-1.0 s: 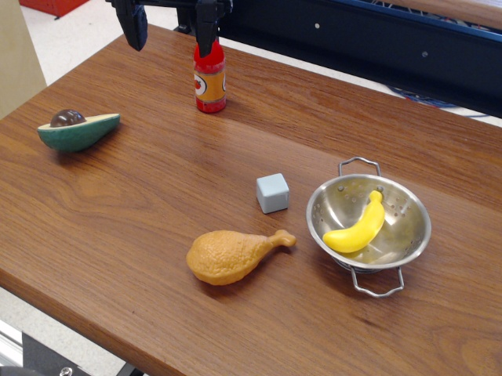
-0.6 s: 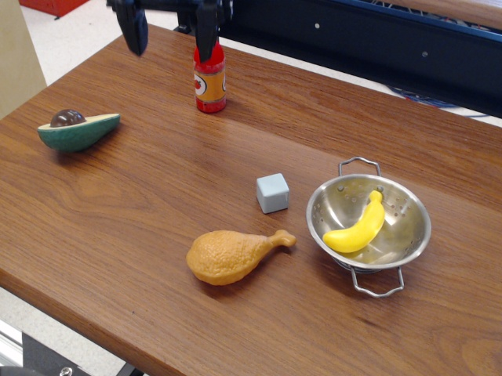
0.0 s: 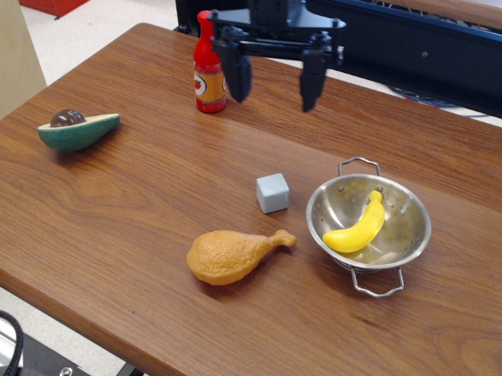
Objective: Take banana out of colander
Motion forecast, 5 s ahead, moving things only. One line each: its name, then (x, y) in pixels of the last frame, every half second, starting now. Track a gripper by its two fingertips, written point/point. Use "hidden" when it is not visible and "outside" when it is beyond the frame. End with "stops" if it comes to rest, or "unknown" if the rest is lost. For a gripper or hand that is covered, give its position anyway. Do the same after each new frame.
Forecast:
yellow toy banana: (359, 228) (359, 228) (359, 228) (359, 228) (359, 228) (361, 229) (372, 235) (381, 196) (355, 126) (327, 126) (287, 115)
black two-finger gripper: (239, 102)/(307, 111) (324, 147)/(399, 161) (353, 190)/(428, 209) (345, 204)/(418, 225) (336, 222)/(409, 245) (338, 231)/(404, 251) (355, 240)/(391, 253) (364, 203)/(403, 214) (339, 135)/(377, 140) (314, 134)/(348, 140) (275, 121)/(306, 126)

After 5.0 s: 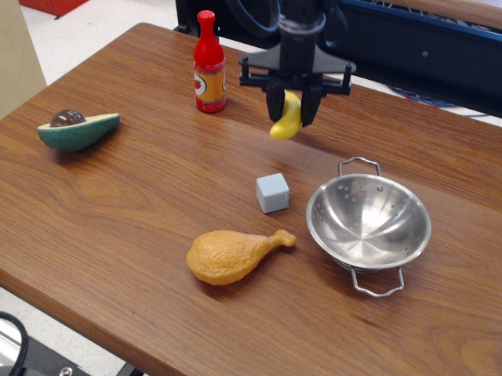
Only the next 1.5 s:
yellow toy banana: (287, 115) (280, 128) (279, 135) (279, 135)
black two-finger gripper: (275, 121)/(306, 126) (266, 132)/(299, 138) (253, 133)/(308, 140) (260, 119)/(319, 126)

